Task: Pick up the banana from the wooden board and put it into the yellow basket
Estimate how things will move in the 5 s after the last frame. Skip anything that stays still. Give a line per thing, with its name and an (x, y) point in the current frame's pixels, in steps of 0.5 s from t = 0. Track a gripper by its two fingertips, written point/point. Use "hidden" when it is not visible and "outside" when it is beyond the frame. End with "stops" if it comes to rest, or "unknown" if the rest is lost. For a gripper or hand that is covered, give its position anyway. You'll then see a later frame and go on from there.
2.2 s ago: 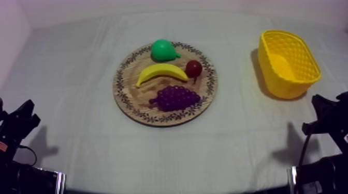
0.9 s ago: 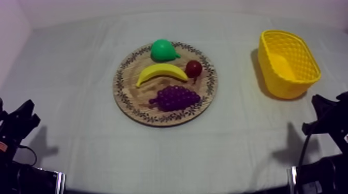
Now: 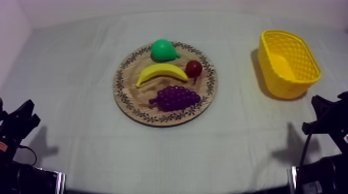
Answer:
right gripper: (314, 98)/(303, 127) outside outside outside outside outside outside outside (235, 3)/(240, 12) (198, 4)/(213, 20) (182, 14)/(185, 29)

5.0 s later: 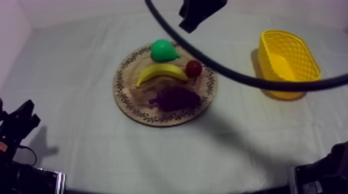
yellow toy banana: (162, 72) (162, 72) (162, 72) (162, 72) (162, 72) (162, 74) (161, 71) (168, 49) (201, 22) (255, 20) (308, 17)
right gripper: (182, 14)/(185, 29) (171, 18)/(170, 34) (167, 30)/(168, 46) (164, 42)/(166, 57) (160, 54)/(164, 68) (159, 64)/(163, 78) (158, 66)/(161, 80) (166, 44)/(168, 59) (198, 17)/(201, 31) (248, 15)/(252, 26) (297, 12)/(303, 20)

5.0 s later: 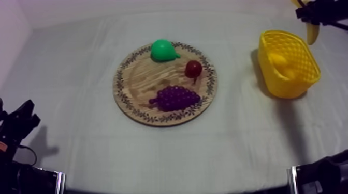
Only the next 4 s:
yellow toy banana: (308, 17) (307, 30) (300, 44) (291, 59) (286, 63) stops
right gripper: (297, 12)/(303, 20) (296, 24)/(304, 34) (290, 36)/(300, 47) (286, 41)/(291, 51) (293, 40)/(301, 45) (305, 70)/(302, 86) (308, 83)/(302, 105) (310, 91)/(302, 117) (311, 98)/(302, 129)

